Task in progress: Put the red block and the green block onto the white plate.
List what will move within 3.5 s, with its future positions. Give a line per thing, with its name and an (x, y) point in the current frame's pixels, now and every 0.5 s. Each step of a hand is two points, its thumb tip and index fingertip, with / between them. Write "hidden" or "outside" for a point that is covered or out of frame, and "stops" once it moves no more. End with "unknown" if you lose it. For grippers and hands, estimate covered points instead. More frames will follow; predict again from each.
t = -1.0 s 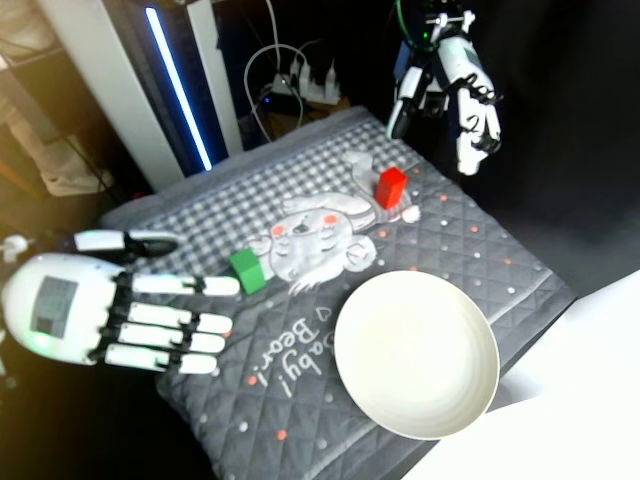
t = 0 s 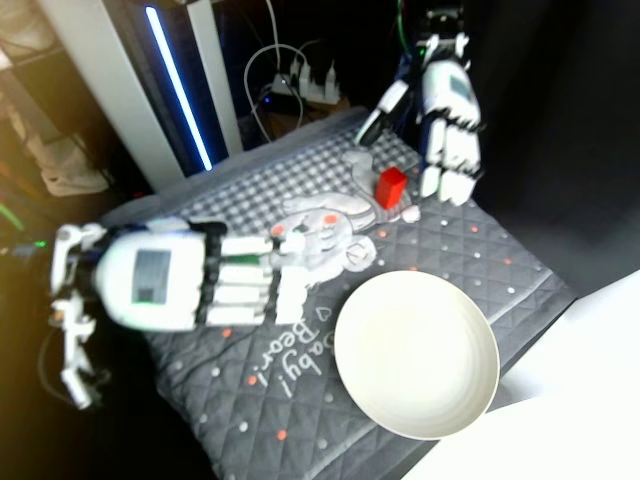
green block: (247, 270) (247, 270) (246, 264) (247, 262) (281, 265) (314, 269) (361, 314) (404, 372)
red block: (390, 188) (390, 188) (389, 188) (388, 186) (395, 197) (402, 208) (404, 257) (402, 318)
left robot hand: (226, 230)/(304, 242) (218, 256)/(291, 274) (222, 257)/(278, 273) (230, 257)/(277, 271) (261, 258)/(311, 276) (293, 260)/(345, 280) (328, 258)/(396, 283) (358, 256)/(447, 285)
right robot hand: (359, 143)/(426, 196) (367, 164)/(408, 220) (364, 167)/(397, 214) (372, 175)/(387, 209) (378, 186)/(393, 219) (385, 197)/(399, 229) (388, 218)/(422, 257) (390, 239)/(448, 290)

